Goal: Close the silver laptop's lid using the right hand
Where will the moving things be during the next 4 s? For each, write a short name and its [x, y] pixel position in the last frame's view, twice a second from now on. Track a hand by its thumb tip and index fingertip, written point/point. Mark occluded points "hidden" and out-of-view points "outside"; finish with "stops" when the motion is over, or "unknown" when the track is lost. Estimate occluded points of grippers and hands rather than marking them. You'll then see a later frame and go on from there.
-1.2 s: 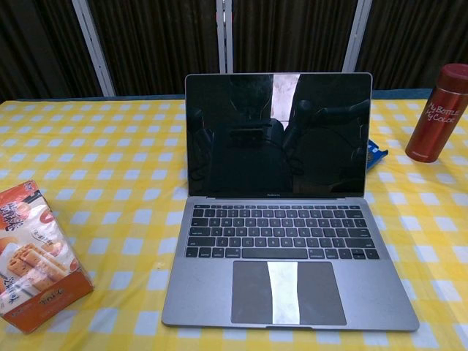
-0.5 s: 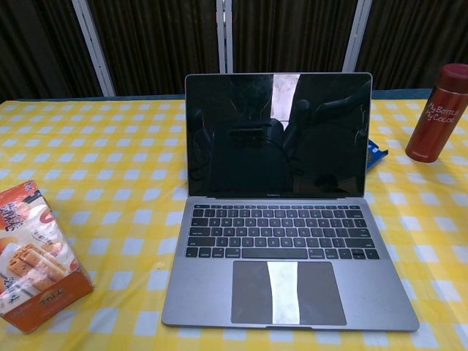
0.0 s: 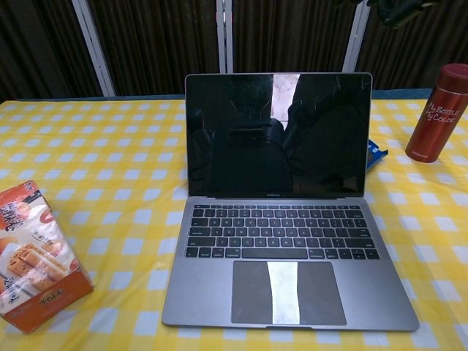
silver laptop: [284, 208] [284, 208] [284, 206] [284, 204] [285, 222] [287, 252] [287, 269] [285, 269] [283, 269]
right robot hand: [391, 25]/[336, 8] [338, 65]/[298, 50] [330, 77]/[298, 68] [341, 76]/[299, 70] [362, 113]/[300, 110] [384, 176]/[305, 175] [396, 246]/[315, 236] [409, 237]/[338, 222] [411, 80]/[398, 59]

